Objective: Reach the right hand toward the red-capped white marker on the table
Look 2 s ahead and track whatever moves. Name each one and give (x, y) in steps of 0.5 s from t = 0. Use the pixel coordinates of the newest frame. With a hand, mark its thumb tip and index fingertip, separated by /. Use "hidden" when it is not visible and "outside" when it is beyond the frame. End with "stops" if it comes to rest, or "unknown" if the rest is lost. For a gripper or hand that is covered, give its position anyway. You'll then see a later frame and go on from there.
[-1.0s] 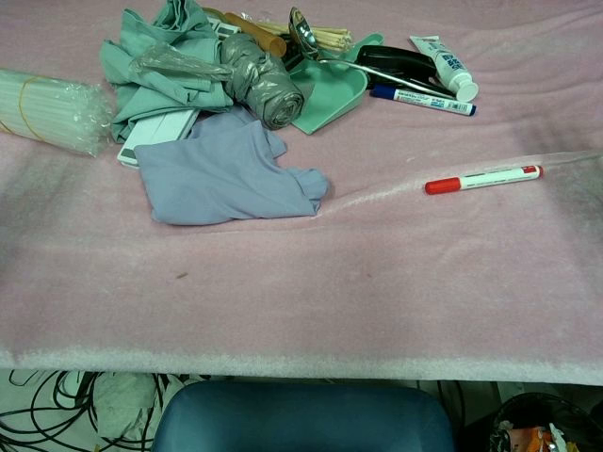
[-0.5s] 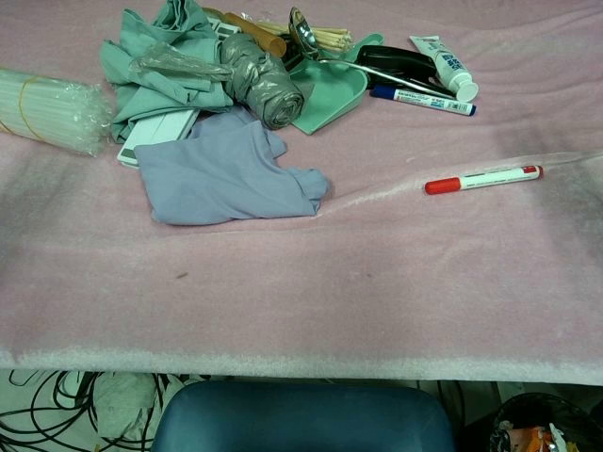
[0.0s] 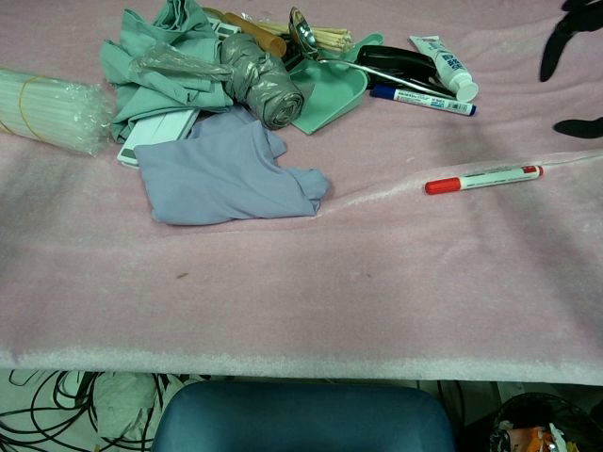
right robot hand: (555, 127)/(544, 79) (486, 172)/(475, 143) (487, 184)/(479, 162) (480, 190)/(473, 172) (473, 187)/(466, 171)

